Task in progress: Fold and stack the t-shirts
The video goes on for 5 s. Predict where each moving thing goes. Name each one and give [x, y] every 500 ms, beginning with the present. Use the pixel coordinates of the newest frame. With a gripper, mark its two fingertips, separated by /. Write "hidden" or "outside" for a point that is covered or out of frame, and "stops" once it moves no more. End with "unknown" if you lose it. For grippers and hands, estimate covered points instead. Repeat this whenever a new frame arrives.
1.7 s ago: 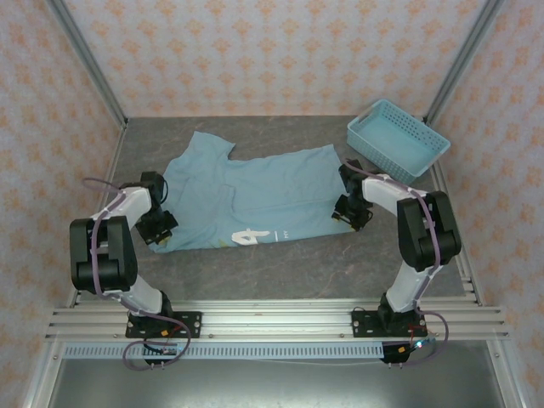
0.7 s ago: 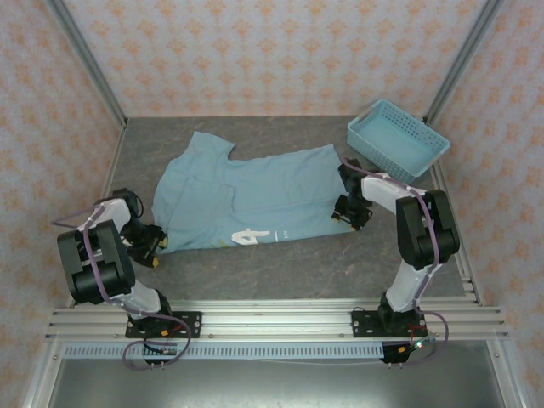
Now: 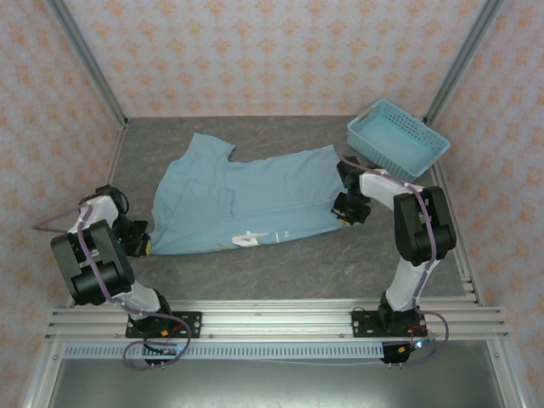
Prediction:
light blue printed t-shirt: [244, 199] [245, 199] [245, 200] [247, 203] [251, 212] [253, 222] stops
robot's left gripper: [146, 252]/[146, 252] [145, 260]/[148, 253] [168, 243]/[175, 233] [173, 241]/[178, 235] [172, 247]/[179, 242] [166, 231]/[178, 224] [191, 153]/[203, 147] [202, 148]/[215, 142] [205, 149]/[205, 149] [221, 147]/[221, 147] [219, 144]/[219, 144]
robot's right gripper: [346, 221]/[346, 222] [342, 220]/[352, 224] [345, 213]/[356, 219] [338, 214]/[347, 218] [345, 241]/[355, 244] [347, 232]/[362, 240] [338, 167]/[352, 175] [335, 166]/[349, 174] [342, 173]/[356, 181] [345, 168]/[356, 174] [350, 174]/[351, 174]

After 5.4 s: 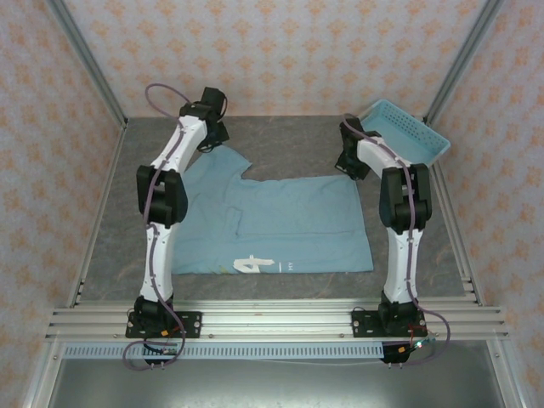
light blue printed t-shirt: [253, 222] [256, 224] [260, 234] [261, 239] stops
robot's left gripper: [212, 143]/[212, 143] [191, 162]/[191, 162] [172, 203]/[172, 203] [163, 229]/[163, 229] [162, 248]/[162, 248] [166, 262]/[166, 262] [176, 268]/[176, 268] [198, 265]/[198, 265] [207, 261]/[207, 261] [179, 254]/[179, 254] [163, 251]/[163, 251]
robot's right gripper: [352, 173]/[352, 173] [356, 175]/[356, 175] [359, 197]/[359, 197] [364, 213]/[364, 213] [367, 216]/[367, 216] [365, 225]/[373, 229] [354, 225]/[359, 228] [353, 228]/[359, 230] [352, 223]/[358, 226] [352, 223]/[358, 225] [354, 229]/[359, 231]

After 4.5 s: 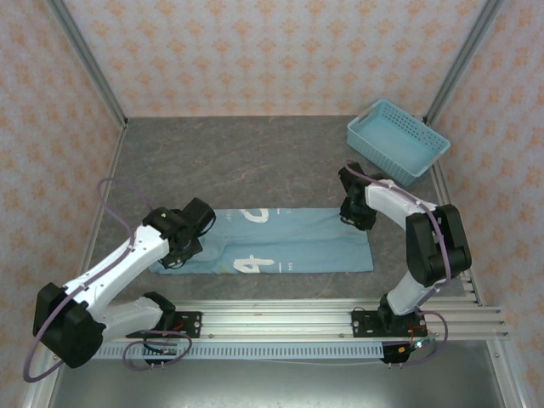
light blue printed t-shirt: [262, 241] [262, 241] [262, 241] [262, 241] [262, 242] [262, 242] [262, 242] [266, 235] [275, 220] [283, 208] [290, 196]
robot's left gripper: [179, 253]/[179, 253] [163, 251]/[163, 251] [160, 252]/[160, 252] [150, 242]/[164, 233] [183, 247]/[193, 239] [179, 252]/[190, 244] [185, 244]/[195, 235] [197, 257]/[203, 251] [228, 178]/[234, 173] [260, 141]/[266, 132] [242, 146]/[254, 134]
robot's right gripper: [352, 223]/[358, 225] [354, 229]/[359, 231] [354, 229]/[360, 231] [359, 217]/[367, 221] [352, 235]/[355, 237] [354, 243]/[357, 244] [346, 210]/[352, 212] [339, 226]/[343, 227] [346, 236]/[350, 238] [315, 241]/[319, 245] [323, 210]/[333, 220]

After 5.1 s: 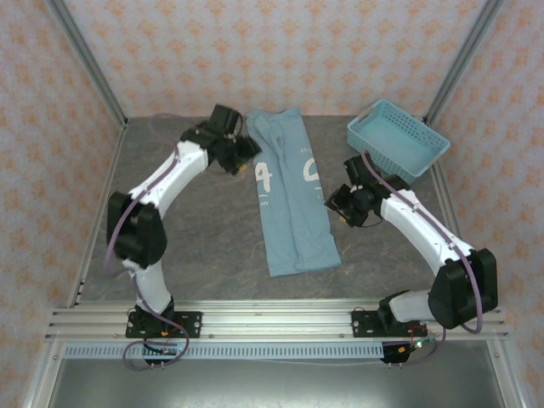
light blue printed t-shirt: [292, 194] [292, 194] [292, 194] [287, 195] [285, 196] [284, 202] [282, 199] [282, 188] [281, 177] [280, 173] [280, 172]
robot's left gripper: [245, 165]/[257, 155] [258, 274]/[274, 266] [272, 271]/[274, 270] [262, 275]/[262, 275] [261, 275]/[261, 275] [256, 278]/[256, 278] [253, 261]/[253, 261] [252, 206]/[252, 206] [250, 186]/[250, 186] [252, 179]/[252, 179] [232, 172]/[242, 163]
robot's right gripper: [330, 208]/[340, 217] [335, 250]/[348, 256] [336, 254]/[349, 260] [328, 261]/[341, 266] [321, 264]/[330, 268] [318, 272]/[318, 272] [318, 255]/[318, 255] [314, 202]/[314, 202] [311, 184]/[311, 184] [310, 178]/[310, 178] [314, 163]/[325, 170]

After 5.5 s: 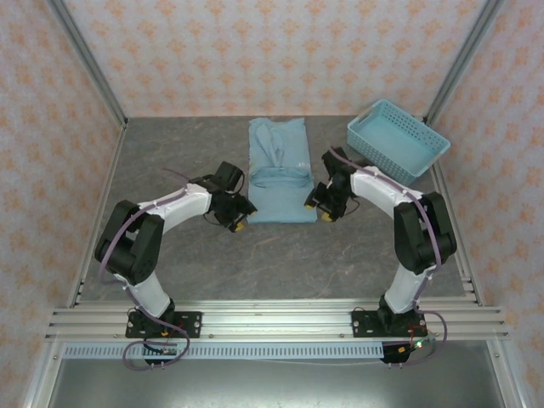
light blue printed t-shirt: [280, 172] [280, 160] [279, 149] [277, 150] [271, 196] [271, 212] [272, 220] [272, 218] [271, 206] stops
robot's left gripper: [242, 224]/[252, 214] [245, 225]/[254, 215] [255, 204]/[255, 204] [248, 167]/[248, 167] [241, 248]/[241, 248] [236, 250]/[236, 250] [236, 228]/[236, 228] [234, 197]/[234, 197] [231, 177]/[245, 161] [259, 246]/[268, 227] [275, 233]/[277, 222]
robot's right gripper: [310, 208]/[323, 216] [307, 214]/[318, 222] [309, 205]/[309, 205] [311, 170]/[311, 170] [311, 241]/[311, 241] [312, 251]/[312, 251] [305, 225]/[305, 225] [306, 191]/[306, 191] [300, 162]/[312, 171] [306, 197]/[319, 208] [312, 202]/[324, 214]

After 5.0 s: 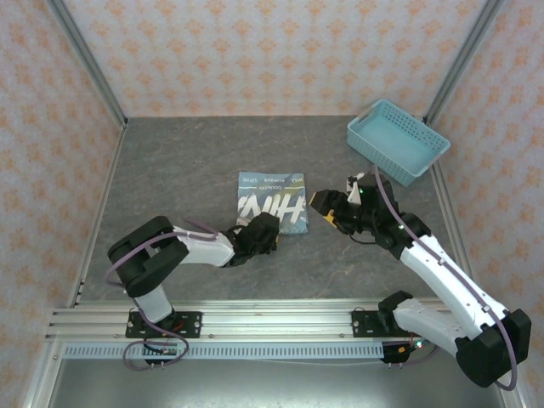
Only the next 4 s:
light blue printed t-shirt: [271, 203] [248, 184] [205, 157] [178, 141] stops
robot's left gripper: [275, 234]/[277, 222] [247, 204]/[247, 204] [185, 171]/[185, 171] [177, 159]/[177, 159] [179, 161]/[183, 143] [191, 158]/[200, 136] [146, 172]/[169, 145] [137, 222]/[169, 210] [148, 198]/[178, 189]
robot's right gripper: [312, 202]/[324, 214] [317, 203]/[330, 215] [309, 199]/[322, 211] [299, 183]/[312, 195] [296, 176]/[309, 187] [301, 169]/[315, 181] [357, 154]/[380, 177] [391, 192]/[419, 209] [382, 187]/[410, 199]

